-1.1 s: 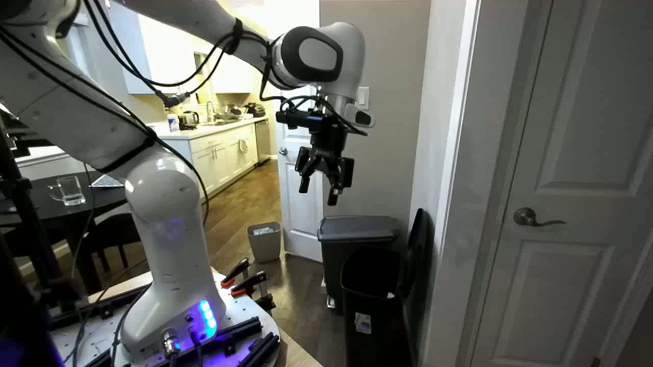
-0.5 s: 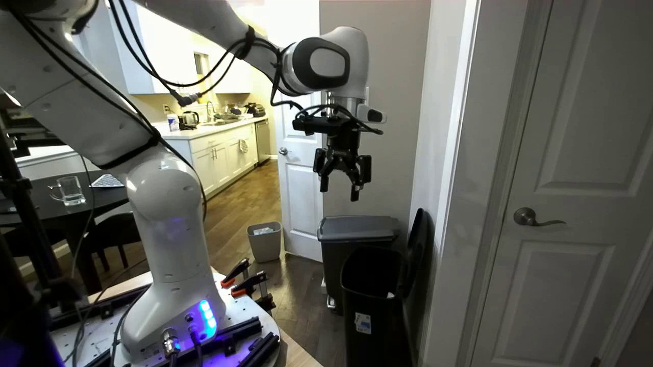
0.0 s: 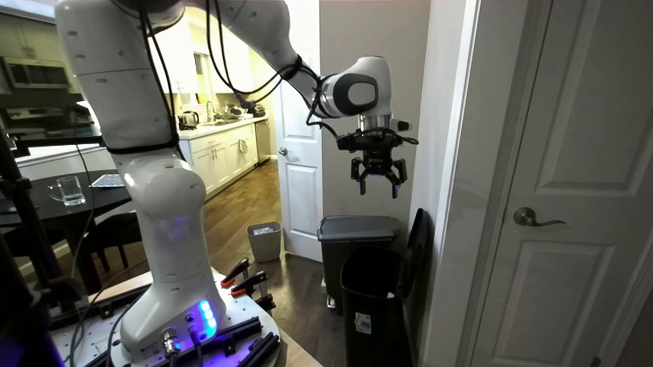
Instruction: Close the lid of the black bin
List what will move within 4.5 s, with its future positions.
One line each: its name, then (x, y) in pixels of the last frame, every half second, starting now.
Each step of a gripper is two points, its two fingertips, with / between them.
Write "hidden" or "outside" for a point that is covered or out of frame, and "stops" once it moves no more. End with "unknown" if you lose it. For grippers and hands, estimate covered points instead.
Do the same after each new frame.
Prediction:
black bin lid: (414, 253) (414, 253) (414, 253) (414, 253) (414, 253) (414, 253) (413, 253) (412, 253) (394, 260) (372, 270)
robot gripper: (363, 194)/(395, 198) (392, 199)/(422, 202) (413, 207)/(440, 208) (412, 213)/(439, 213) (408, 218)/(434, 219) (404, 224)/(430, 224) (404, 228)/(429, 227) (403, 232)/(428, 230) (391, 237)/(413, 235) (376, 243)/(394, 241)

